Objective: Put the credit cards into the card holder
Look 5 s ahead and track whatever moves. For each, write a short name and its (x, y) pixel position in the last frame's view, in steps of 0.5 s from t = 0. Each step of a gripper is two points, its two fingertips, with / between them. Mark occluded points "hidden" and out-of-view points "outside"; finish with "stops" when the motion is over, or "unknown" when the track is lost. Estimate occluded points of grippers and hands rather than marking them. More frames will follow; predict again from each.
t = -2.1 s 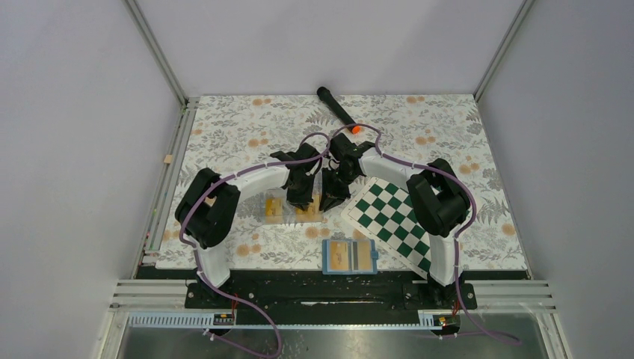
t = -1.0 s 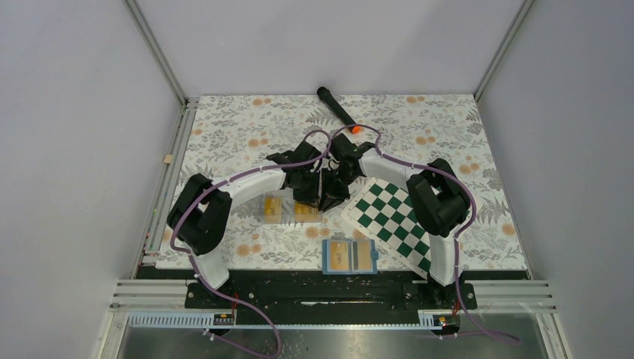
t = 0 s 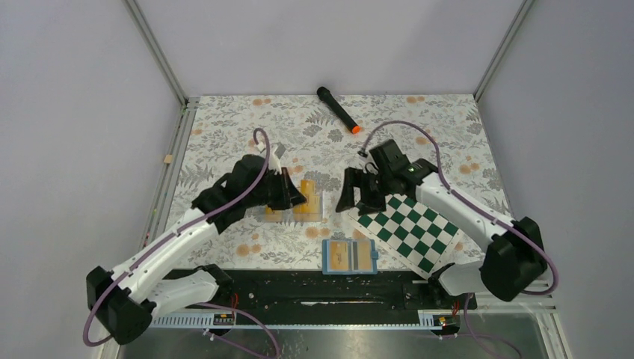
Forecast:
gold credit card: (307, 192) (327, 233) (336, 246) (338, 247) (342, 245) (343, 246) (343, 250) (343, 252) stops
robot's left gripper: (305, 199)/(306, 199) (324, 243)/(324, 243) (337, 248)/(337, 248) (339, 248)/(339, 248) (341, 246)/(341, 246) (342, 248)/(342, 247) (341, 252)/(341, 252) (342, 254)/(342, 254) (341, 256)/(341, 256) stops
robot's right gripper: (337, 210)/(358, 213) (369, 244)/(386, 251) (369, 248)/(383, 254) (365, 254)/(374, 260) (366, 258)/(371, 261) stops

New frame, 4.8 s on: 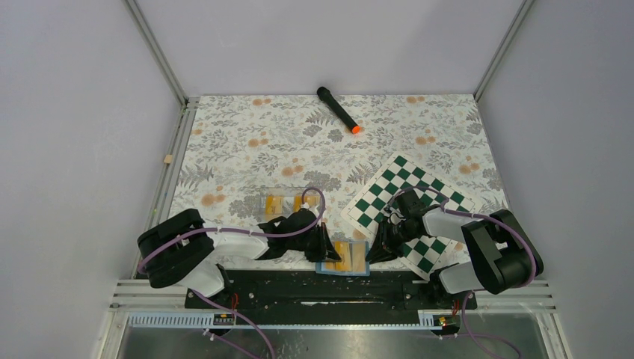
robot's left gripper: (340, 259)/(340, 259) (340, 261)/(340, 261) (339, 261)/(339, 261) (343, 262)/(343, 262) (340, 263)/(348, 263) (343, 264)/(353, 264) (340, 259)/(357, 263) (334, 257)/(352, 262) (344, 259)/(357, 263) (322, 249)/(339, 252) (311, 255)/(323, 252)

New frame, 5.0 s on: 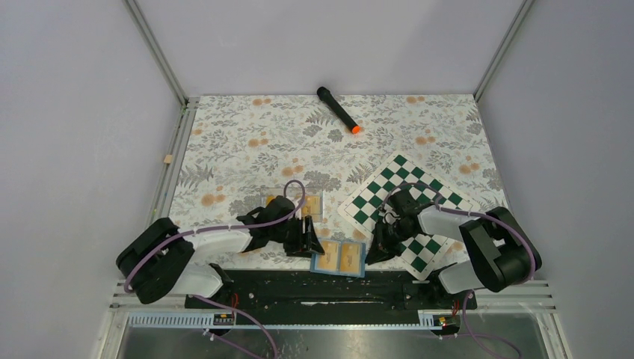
robot's left gripper: (313, 255)/(324, 252) (328, 251)/(333, 250) (343, 265)/(351, 264) (338, 264)/(340, 264) stops
robot's right gripper: (366, 262)/(367, 262) (364, 264)/(365, 264) (360, 264)/(360, 264) (359, 260)/(362, 261) (358, 258)/(362, 259) (360, 254)/(365, 255) (358, 254)/(364, 254) (356, 259)/(365, 259) (360, 251)/(367, 250) (356, 261)/(363, 261) (359, 261)/(365, 260)

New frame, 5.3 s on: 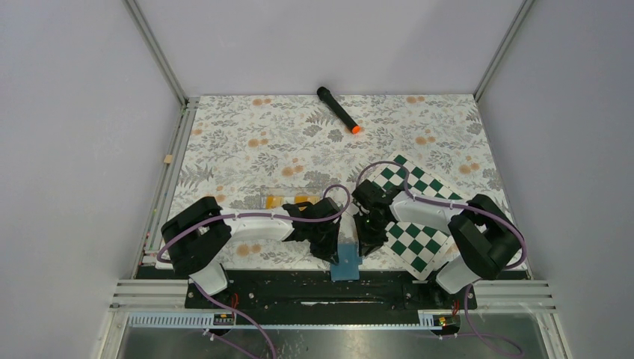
robot's left gripper: (337, 262)/(338, 262) (337, 262)/(337, 262) (338, 262)/(338, 262) (338, 263)/(338, 263) (337, 262)/(338, 262) (338, 262)/(339, 262) (341, 262)/(342, 262) (334, 252)/(339, 252) (337, 246)/(342, 245) (348, 247)/(353, 246) (350, 258)/(356, 258)
robot's right gripper: (361, 254)/(364, 254) (356, 254)/(359, 254) (359, 260)/(362, 260) (358, 267)/(366, 266) (371, 265)/(375, 264) (359, 263)/(371, 261) (351, 258)/(357, 258) (347, 246)/(354, 248) (348, 241)/(353, 242) (351, 244)/(351, 244) (357, 252)/(357, 252)

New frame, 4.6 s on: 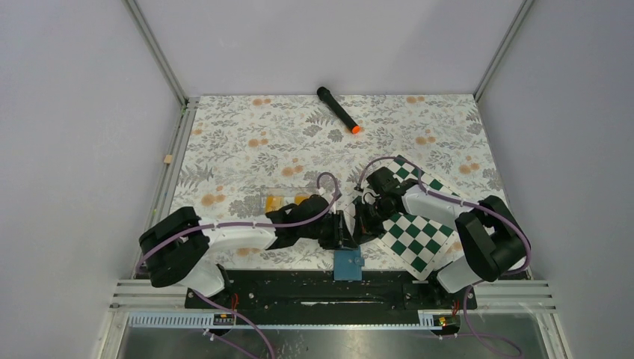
robot's left gripper: (353, 247)/(357, 246) (350, 260)/(356, 260) (354, 260)/(357, 260) (349, 260)/(354, 260) stops

